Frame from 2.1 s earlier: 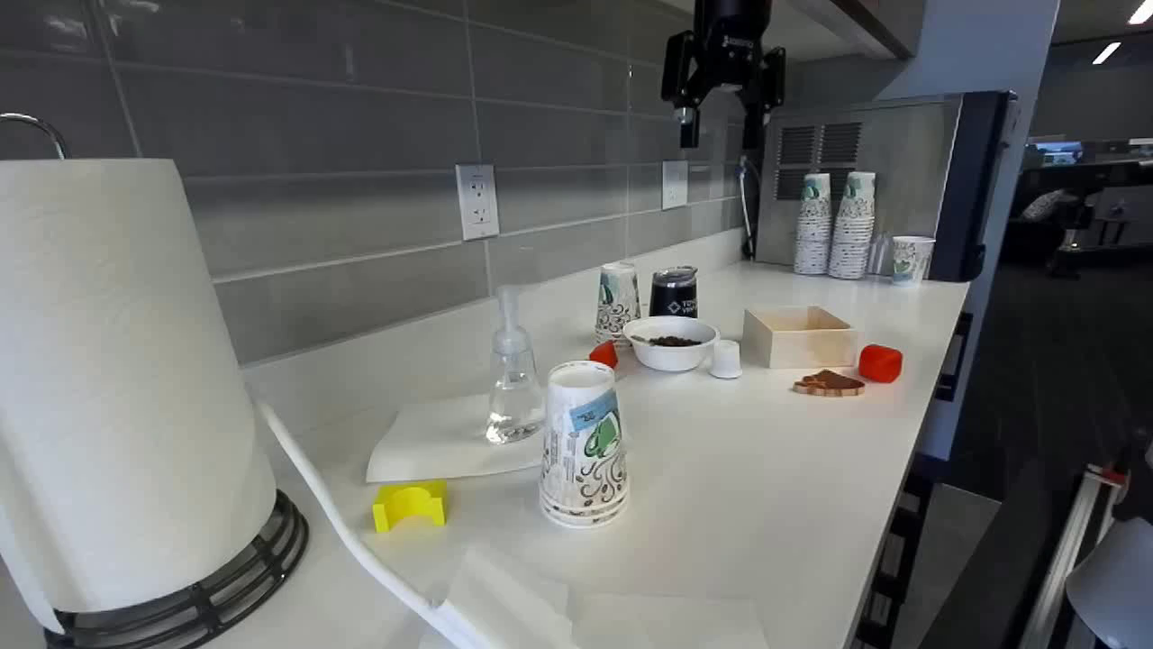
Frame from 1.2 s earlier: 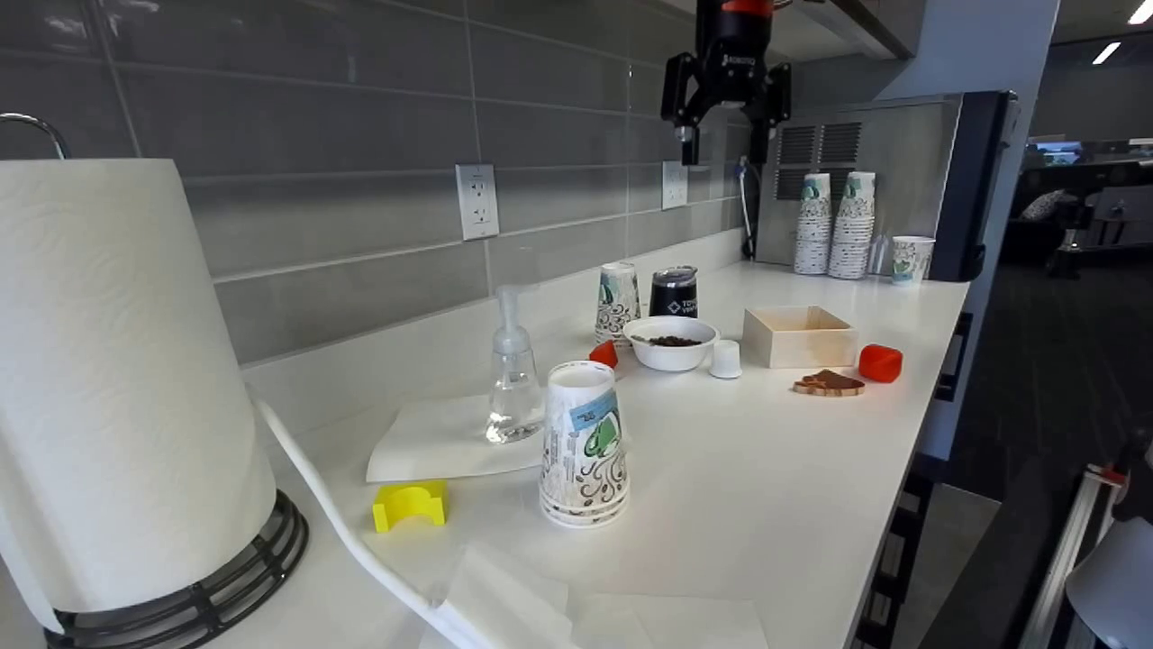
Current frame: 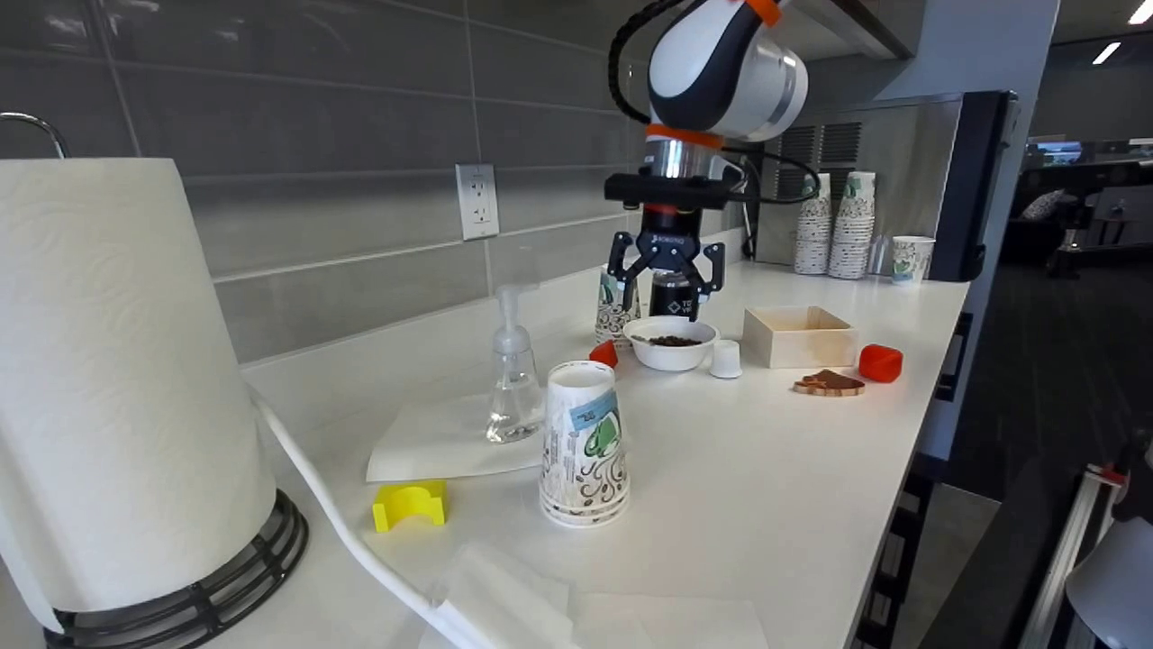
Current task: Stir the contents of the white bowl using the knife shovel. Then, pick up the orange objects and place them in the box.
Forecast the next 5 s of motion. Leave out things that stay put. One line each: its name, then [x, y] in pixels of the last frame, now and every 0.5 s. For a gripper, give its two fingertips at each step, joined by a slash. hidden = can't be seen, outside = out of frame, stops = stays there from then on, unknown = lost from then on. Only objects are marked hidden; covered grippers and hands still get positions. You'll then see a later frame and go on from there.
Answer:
knife shovel utensil: [650, 341] [650, 341] [652, 339] [653, 329] [653, 308] [656, 303] [659, 308] [664, 304] [654, 304] [657, 305] [667, 306]
gripper: [692, 319]/[631, 309] [672, 348]/[628, 339] [654, 354]/[643, 352] [648, 342]/[638, 339] [653, 294]/[643, 292] [660, 293]/[651, 290] [660, 307]/[650, 304] [665, 297]/[656, 295] [651, 296]/[643, 294] [649, 306]/[639, 304] [669, 303]/[658, 301]

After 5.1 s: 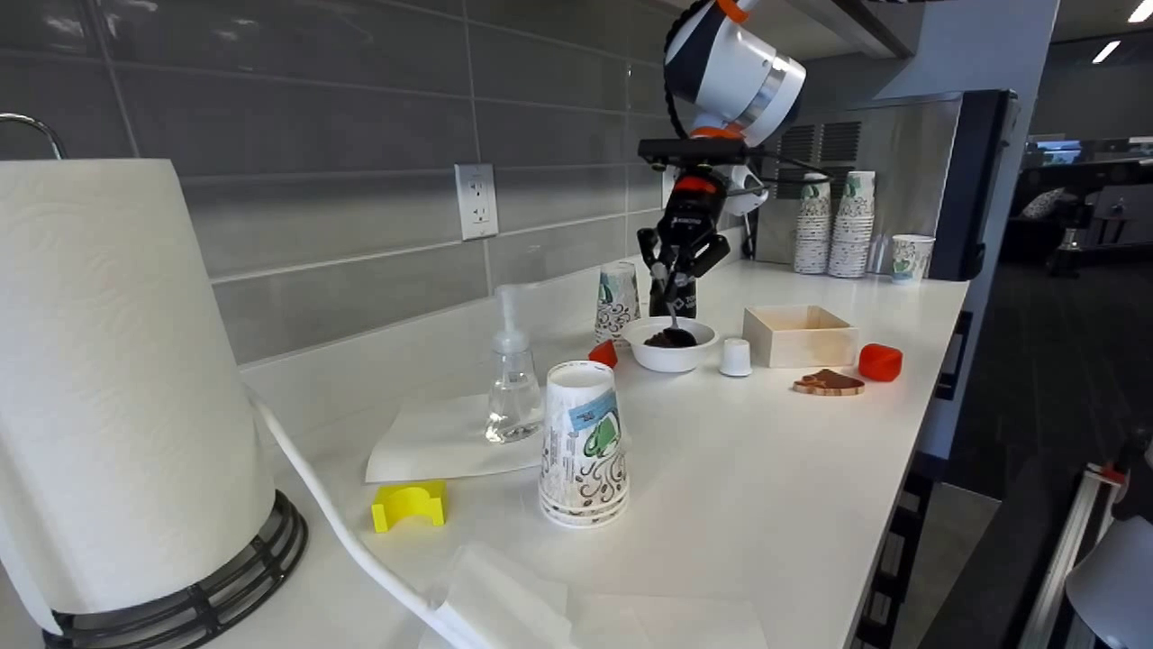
knife shovel utensil: [668, 306] [652, 308] [641, 314] [654, 311] [657, 304] [652, 300] [658, 302] [667, 302] [660, 306] [654, 311] [652, 318]
white bowl with dark contents: [668, 344] [668, 344] [671, 343] [683, 338] [691, 335] [686, 335] stops
gripper: [669, 302]/[659, 300] [650, 302]/[641, 299] [635, 312]/[626, 309] [652, 310]/[642, 307] [655, 299]/[647, 296] [644, 292]/[636, 289] [657, 298]/[647, 295] [666, 296]/[657, 293] [655, 289]/[647, 286] [643, 297]/[635, 293] [645, 315]/[637, 312]

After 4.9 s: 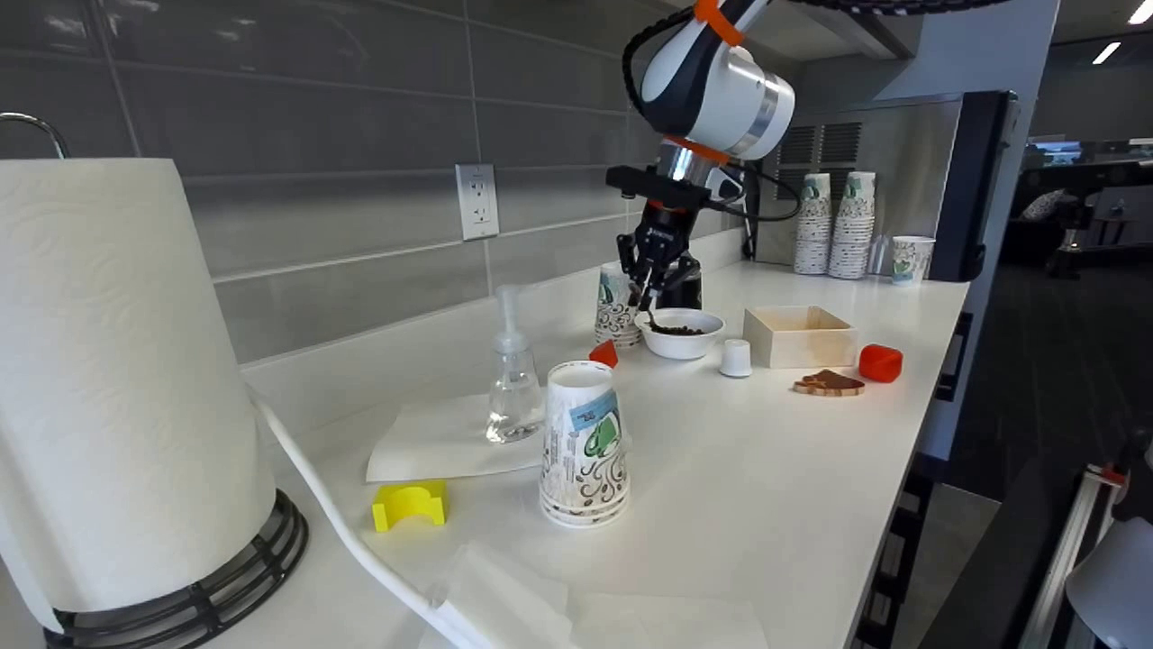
gripper: [643, 310]/[635, 306] [654, 326]/[643, 322] [670, 327]/[632, 314] [672, 307]/[623, 289] [658, 296]/[606, 278] [636, 311]/[583, 295] [622, 316]/[570, 305] [625, 338]/[575, 332] [634, 355]/[584, 351] [626, 363]/[591, 360] [613, 362]/[594, 360]

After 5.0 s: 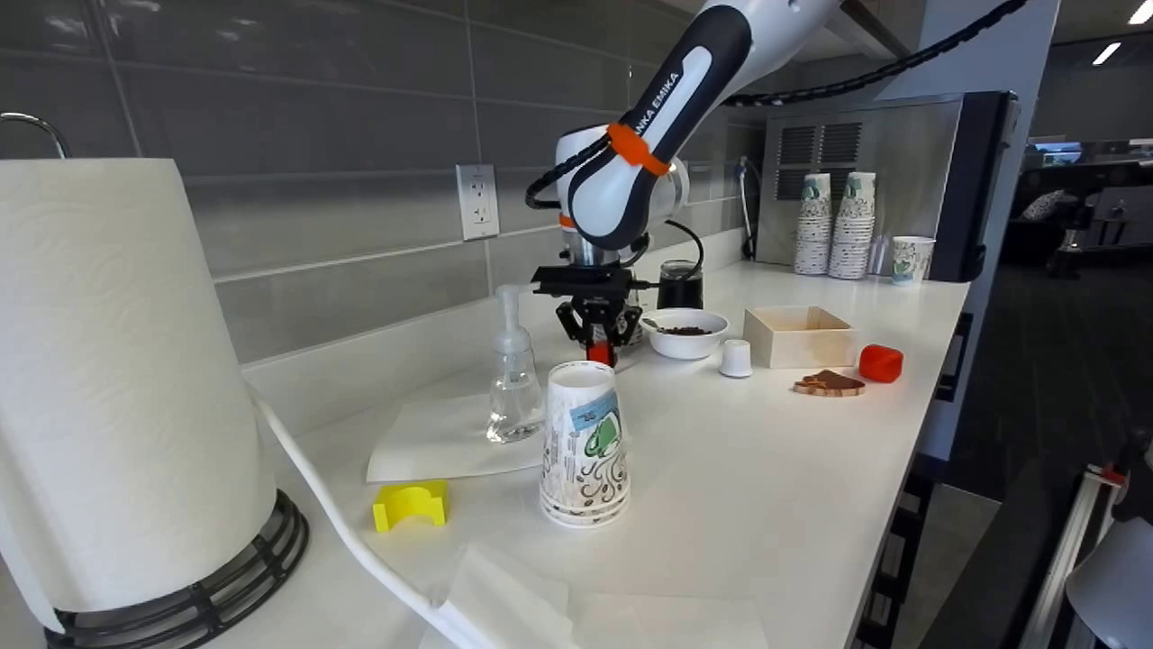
orange wedge block: [600, 355] [594, 318] [635, 286] [696, 261] [744, 256] [760, 278] hidden hidden hidden hidden hidden
gripper: [613, 362]/[594, 360] [604, 324]/[584, 321] [635, 298]/[615, 294] [708, 273]/[689, 267] [755, 266]/[740, 261] [768, 290]/[754, 285] [781, 309]/[768, 306] [789, 313]/[770, 308] [810, 309]/[775, 301] [848, 305]/[815, 295] [896, 309]/[866, 297]

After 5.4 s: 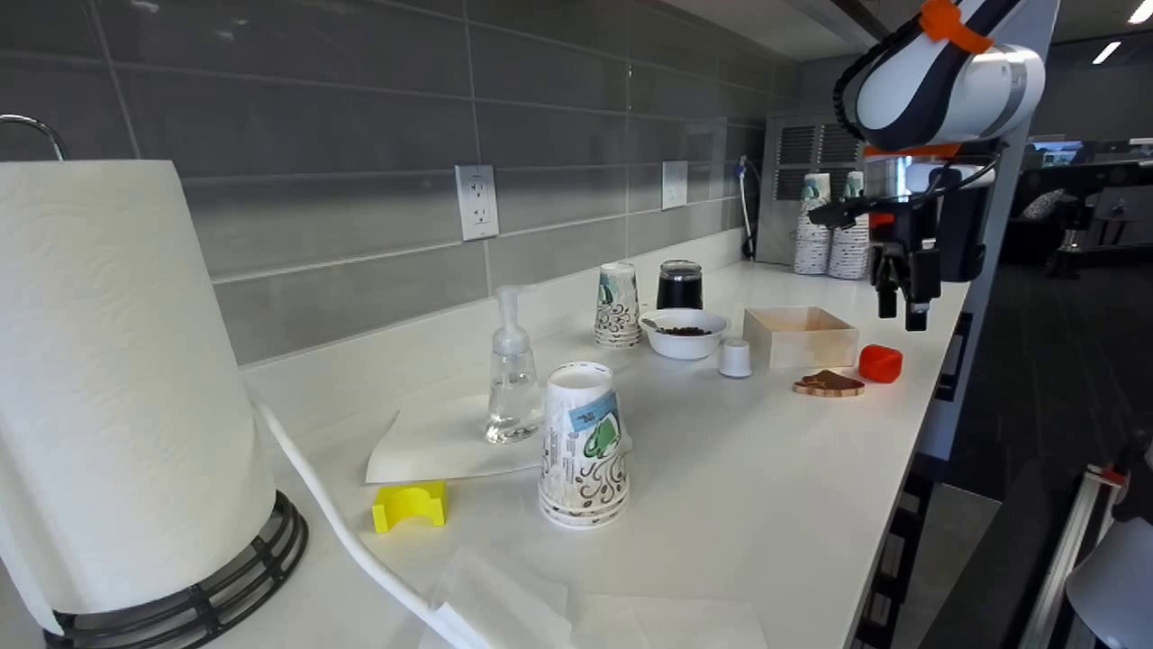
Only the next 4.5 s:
rounded orange object: [879, 364] [879, 364] [879, 364] [879, 363] [878, 353] [877, 343] [853, 324] [827, 303] [802, 283] [781, 325]
gripper: [915, 329]/[888, 317] [906, 328]/[890, 313] [899, 349]/[888, 332] [884, 361]/[876, 341] [874, 362]/[870, 352] [876, 345]/[874, 338] [876, 285]/[874, 277] [828, 261]/[824, 251] [802, 286]/[797, 277] [787, 299]/[778, 286]

